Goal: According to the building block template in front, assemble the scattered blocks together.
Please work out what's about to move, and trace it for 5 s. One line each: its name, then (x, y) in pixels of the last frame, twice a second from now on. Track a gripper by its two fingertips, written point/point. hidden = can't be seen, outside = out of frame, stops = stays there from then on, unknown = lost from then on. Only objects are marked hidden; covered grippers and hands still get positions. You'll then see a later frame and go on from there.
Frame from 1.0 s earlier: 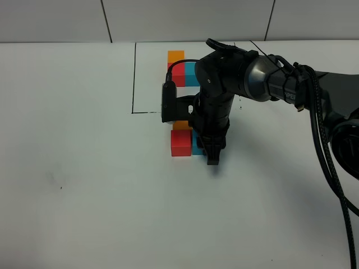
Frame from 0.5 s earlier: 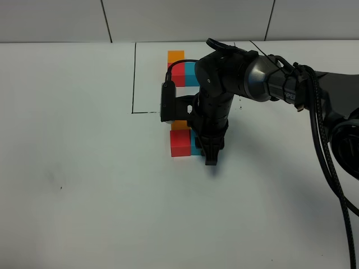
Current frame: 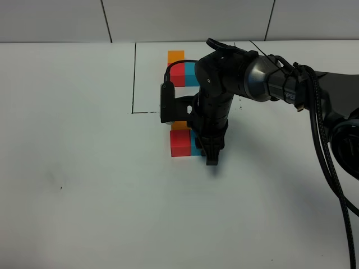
black gripper: (212, 164)/(211, 145) (212, 164)/(211, 145) (211, 164)/(210, 148) (210, 166)/(210, 157) (257, 122)/(264, 114) (305, 77)/(321, 70) outside outside outside outside outside

